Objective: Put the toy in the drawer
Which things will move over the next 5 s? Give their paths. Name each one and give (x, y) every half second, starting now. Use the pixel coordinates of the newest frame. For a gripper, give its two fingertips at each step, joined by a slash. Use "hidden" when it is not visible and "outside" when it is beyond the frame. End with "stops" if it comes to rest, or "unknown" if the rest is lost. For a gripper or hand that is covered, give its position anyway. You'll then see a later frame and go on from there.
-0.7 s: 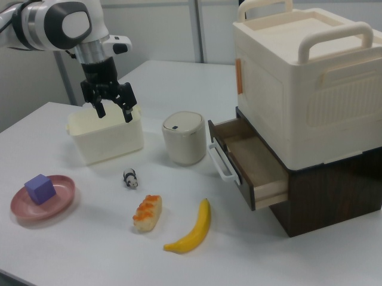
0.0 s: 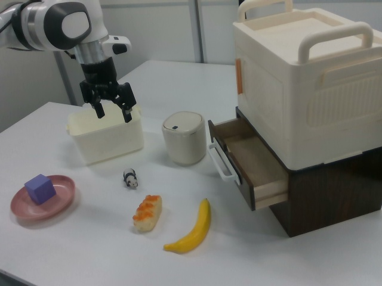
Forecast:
toy panda: (130, 178) (130, 178) (130, 178) (130, 178) (130, 177) (129, 176) (137, 167) (164, 138) (194, 126) (227, 131) (247, 136)
black robot gripper: (101, 117)/(128, 122) (101, 133)/(129, 134) (102, 150)/(130, 147) (105, 162)/(132, 158) (112, 169)/(133, 164) (119, 175)/(135, 171) (131, 172)/(144, 167) (159, 145)/(172, 140) (189, 134)/(203, 128) (219, 139)/(233, 131) (214, 137)/(237, 125)

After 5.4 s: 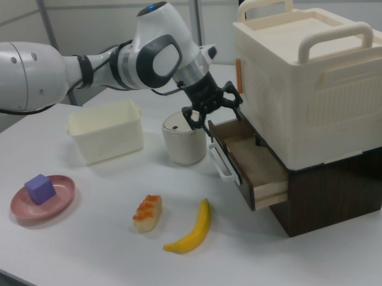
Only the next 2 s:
black robot gripper: (211, 136)/(240, 120) (170, 129)/(201, 122) (149, 122)/(178, 119) (127, 115)/(155, 116) (111, 110)/(138, 113)

